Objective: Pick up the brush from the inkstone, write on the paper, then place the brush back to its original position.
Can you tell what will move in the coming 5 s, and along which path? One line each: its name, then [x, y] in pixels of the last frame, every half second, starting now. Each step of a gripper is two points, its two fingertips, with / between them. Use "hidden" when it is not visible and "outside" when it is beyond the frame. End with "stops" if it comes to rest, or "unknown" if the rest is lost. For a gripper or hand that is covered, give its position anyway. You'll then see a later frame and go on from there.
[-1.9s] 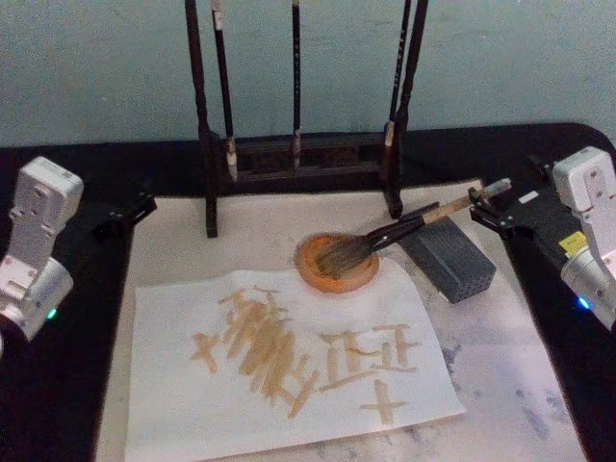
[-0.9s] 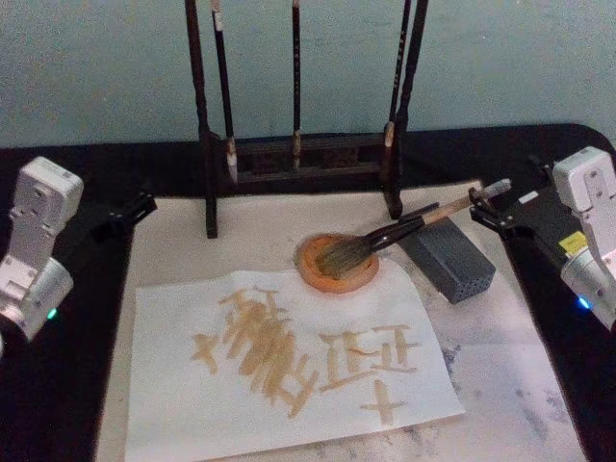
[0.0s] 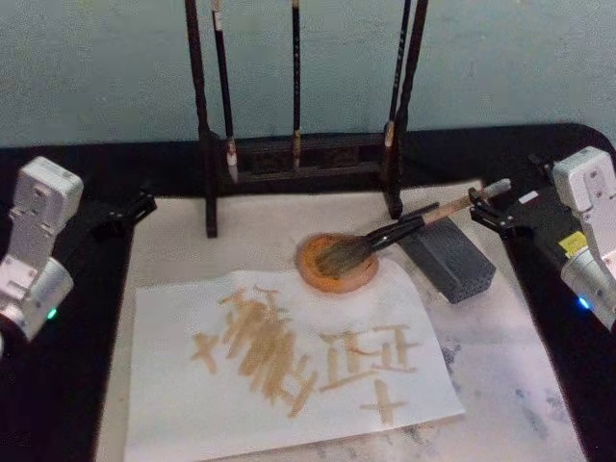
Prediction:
robot's right gripper: [474, 196]/[530, 165] [482, 194]/[538, 165] [483, 195]/[537, 174] [489, 193]/[531, 188] [496, 197]/[532, 199] [501, 202]/[531, 211] [502, 196]/[526, 212] [490, 191]/[512, 208] [479, 184]/[501, 200] [476, 183]/[500, 198] [479, 184]/[496, 196]

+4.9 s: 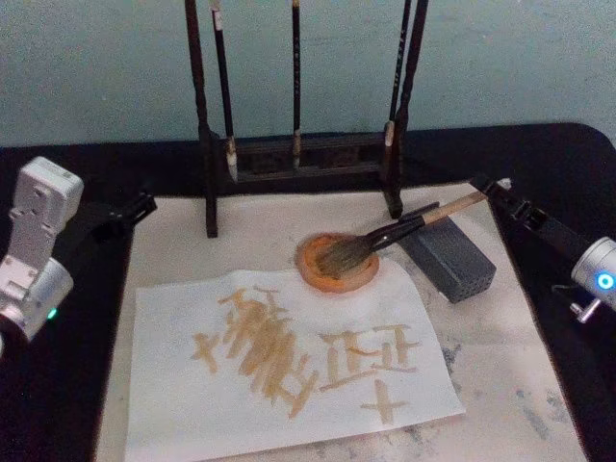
large calligraphy brush: [404, 227] [402, 225] [403, 225] [403, 225] [420, 214] [422, 204] [410, 207] [393, 222] [344, 252] [319, 269] [316, 276]
robot's right gripper: [478, 183]/[497, 197] [484, 188]/[492, 193] [486, 189]/[492, 193] [487, 189]/[493, 193] [504, 174]/[507, 177] [509, 156]/[512, 158] [489, 151]/[494, 151] [455, 169]/[462, 165] [394, 199]/[401, 192] [351, 222]/[359, 213] [352, 229]/[359, 220]

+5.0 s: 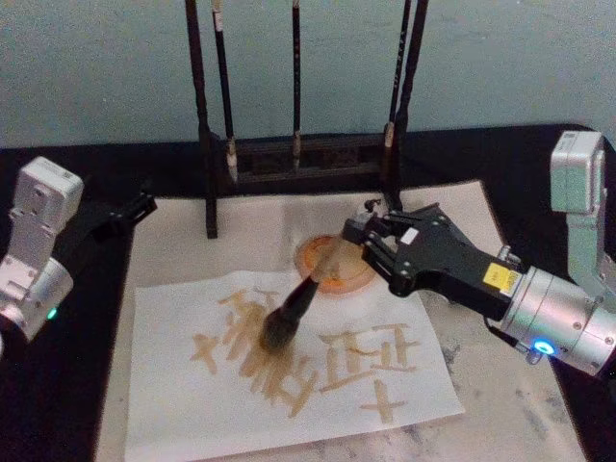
large calligraphy brush: [316, 276] [354, 271] [389, 261] [373, 253] [333, 284] [329, 304] [366, 298] [401, 278] [394, 249] [330, 277] [339, 286]
robot's right gripper: [352, 229]/[359, 220] [399, 220]/[407, 212] [443, 208]/[451, 201] [435, 193]/[442, 185] [373, 233]/[380, 225] [370, 256]/[377, 248] [424, 244]/[431, 237] [463, 230]/[470, 223] [455, 199]/[462, 192] [381, 226]/[388, 218] [371, 244]/[378, 237]

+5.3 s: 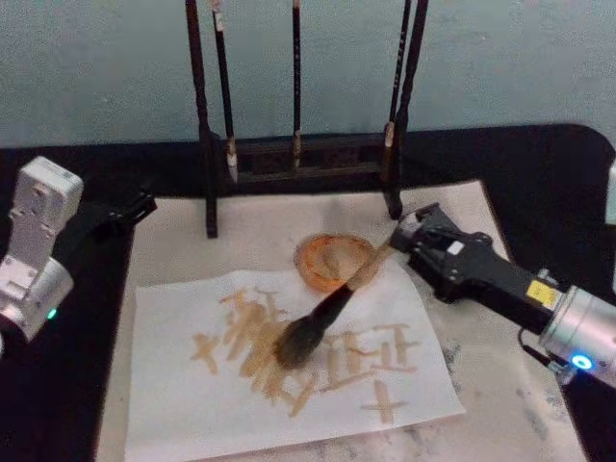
large calligraphy brush: [345, 292] [395, 277] [381, 262] [374, 274] [367, 286] [369, 273] [379, 243] [390, 218] [405, 200] [416, 203] [422, 211]
robot's right gripper: [400, 237]/[407, 231] [460, 224]/[467, 219] [443, 210]/[450, 204] [393, 236]/[400, 229] [408, 241]/[415, 236] [451, 225]/[458, 220] [452, 206]/[458, 201] [472, 149]/[477, 147] [487, 140]/[490, 141] [497, 150]/[501, 151] [503, 164]/[507, 166]

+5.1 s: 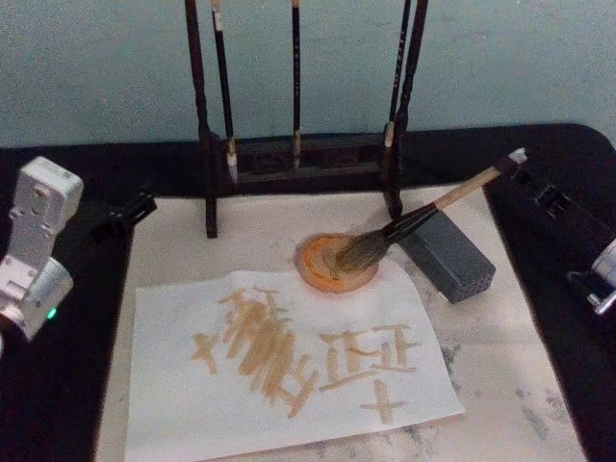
large calligraphy brush: [423, 213] [424, 216] [421, 218] [419, 224] stops
robot's right gripper: [504, 167]/[507, 169] [508, 178]/[511, 181] [507, 184]/[510, 188] [506, 183]/[511, 189] [503, 177]/[520, 191] [508, 180]/[533, 195] [532, 179]/[568, 190] [532, 172]/[588, 163] [471, 212]/[532, 180] [427, 257]/[480, 218] [429, 254]/[482, 216]

